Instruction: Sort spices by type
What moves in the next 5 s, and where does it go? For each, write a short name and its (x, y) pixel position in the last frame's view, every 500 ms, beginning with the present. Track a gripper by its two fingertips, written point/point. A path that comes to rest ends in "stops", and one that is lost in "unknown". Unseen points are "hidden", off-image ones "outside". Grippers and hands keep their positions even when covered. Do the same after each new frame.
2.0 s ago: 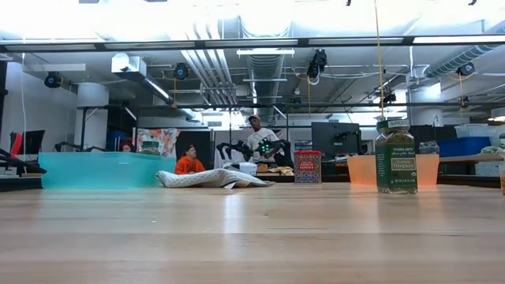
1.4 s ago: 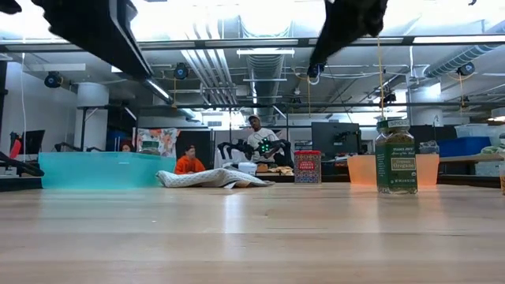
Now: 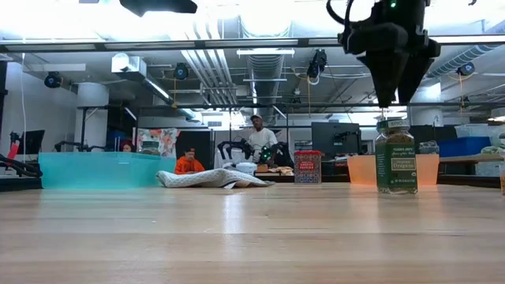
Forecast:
green-labelled oregano jar: (396, 156) (396, 156) (395, 156) (309, 109) (260, 81) (244, 67) hidden hidden hidden hidden (290, 6)
robot's left gripper: (193, 7)/outside (197, 15)/(193, 1) (203, 28)/(200, 17) (220, 39)/(222, 27) (224, 72)/(233, 70) (228, 85)/(234, 87) (241, 64)/(246, 58) outside outside outside outside
robot's right gripper: (383, 109)/(402, 107) (382, 130)/(400, 126) (381, 149)/(395, 147) (300, 89)/(313, 100) (250, 52)/(264, 70) (243, 41)/(256, 60) outside/(268, 24) outside outside outside outside

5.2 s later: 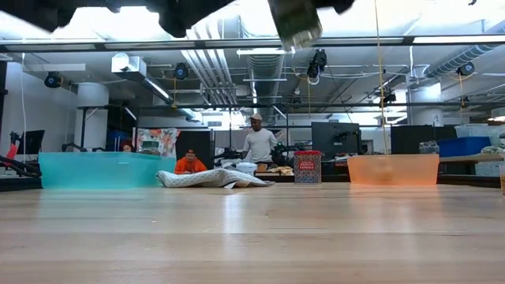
green-labelled oregano jar: (290, 6) (287, 33) (287, 33) (284, 35) (257, 56) (172, 96) (133, 138) (129, 148) (129, 155) (131, 159) (131, 161)
robot's left gripper: outside (263, 11)/outside (269, 6)/outside (277, 4)/outside (257, 33)/(259, 24) (165, 86)/(175, 85) (133, 121)/(146, 122) (122, 134)/(136, 135) (129, 142)/(143, 143) (126, 147)/(143, 148) (123, 145)/(146, 148)
robot's right gripper: outside/(277, 9) (277, 38)/(281, 46) (276, 37)/(280, 45) (275, 35)/(279, 43) (271, 19)/(284, 39) (266, 24)/(283, 44) (267, 52)/(286, 66) (269, 57)/(288, 70) (270, 60)/(288, 72) (272, 64)/(290, 76) (278, 77)/(296, 87)

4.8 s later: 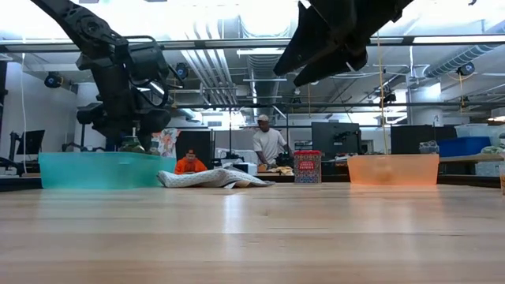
small orange spice jar: (503, 165) (503, 165) (503, 165) (503, 165) (503, 165) (503, 165) (503, 165) (503, 165) (503, 165) (503, 165) (462, 130)
robot's left gripper: (123, 146)/(146, 149) (121, 137)/(143, 141) (138, 106)/(157, 110) (164, 68)/(171, 64) (148, 48)/(151, 48) (148, 46)/(152, 48) (148, 45)/(154, 46) stops
robot's right gripper: (276, 73)/(294, 83) (278, 76)/(296, 87) (276, 75)/(295, 86) (270, 79)/(294, 94) (284, 83)/(313, 101) (413, 90)/(445, 103) (503, 84)/outside outside outside outside outside

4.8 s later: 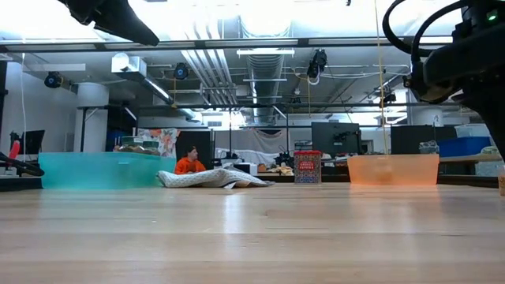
small orange spice jar: (503, 166) (398, 78) (363, 83) (368, 113) (387, 143) (398, 166) (398, 170) stops
robot's right gripper: outside (406, 74)/(419, 80) (332, 89)/(343, 91) (374, 123)/(385, 122) (388, 144)/(400, 142) (391, 161)/(403, 158) (390, 168)/(406, 164) (375, 148)/(392, 145) (316, 119)/(322, 119) (309, 124)/(313, 122) (307, 138)/(311, 135)

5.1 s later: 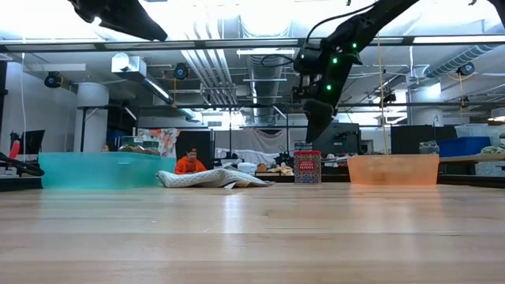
red patterned paprika tin: (308, 167) (303, 166) (297, 169) (297, 174) (294, 175) (295, 176) (303, 177) (303, 177) (303, 177) (294, 177) (278, 178)
robot's left gripper: (154, 39)/(164, 39) (158, 42)/(168, 41) (158, 41)/(168, 40) (158, 41)/(168, 40) (158, 41)/(168, 40) (158, 52)/(163, 47) (164, 47)/(167, 34) (181, 37)/(180, 31) (206, 69)/(206, 69) (212, 77)/(212, 77) (223, 106)/(223, 106)
robot's right gripper: (307, 141)/(312, 138) (304, 158)/(309, 154) (308, 160)/(310, 158) (306, 151)/(306, 151) (295, 164)/(295, 164) (301, 171)/(301, 171) (300, 127)/(300, 127) (332, 145)/(332, 145) (327, 150)/(327, 150) (315, 165)/(315, 165) (317, 166)/(317, 166)

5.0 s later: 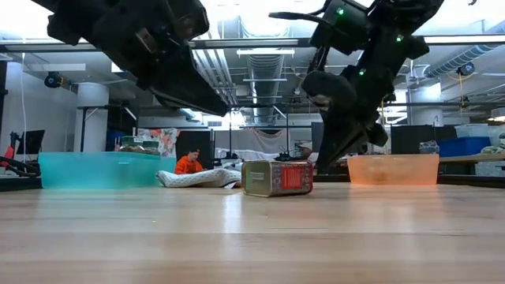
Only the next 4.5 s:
red patterned paprika tin: (278, 178) (278, 178) (279, 178) (270, 174) (265, 169) (261, 166) (261, 166) (261, 166) (262, 166) (269, 165)
robot's left gripper: (223, 106)/(223, 106) (255, 136)/(255, 136) (261, 156)/(261, 156) (247, 159)/(247, 159) (233, 161)/(233, 161) (245, 147)/(245, 147) (217, 113)/(217, 113) (180, 82)/(180, 82) (180, 81)/(180, 81) (188, 63)/(188, 63)
robot's right gripper: (317, 166)/(317, 166) (314, 159)/(314, 159) (311, 157)/(312, 157) (306, 138)/(311, 143) (275, 106)/(289, 133) (273, 111)/(293, 129) (256, 123)/(280, 136) (242, 125)/(269, 138) (247, 161)/(274, 167) (266, 162)/(280, 164)

